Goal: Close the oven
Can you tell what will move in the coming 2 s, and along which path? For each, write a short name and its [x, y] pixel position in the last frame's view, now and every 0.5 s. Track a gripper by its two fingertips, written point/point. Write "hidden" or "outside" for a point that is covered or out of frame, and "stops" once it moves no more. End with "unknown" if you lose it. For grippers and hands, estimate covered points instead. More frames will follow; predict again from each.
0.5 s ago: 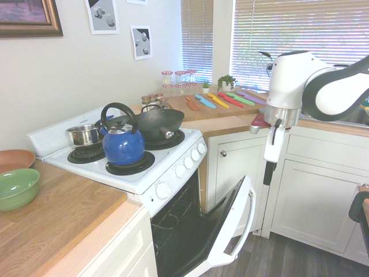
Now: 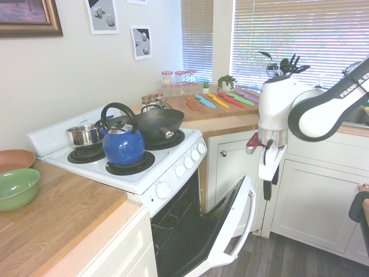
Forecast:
white oven door: [212, 235] [212, 235] [212, 235] [210, 235] [201, 233]
robot gripper: [268, 200]/[274, 184] [264, 230]/[270, 215] [248, 234]/[254, 219] [238, 237]/[245, 221] [218, 235]/[227, 219]

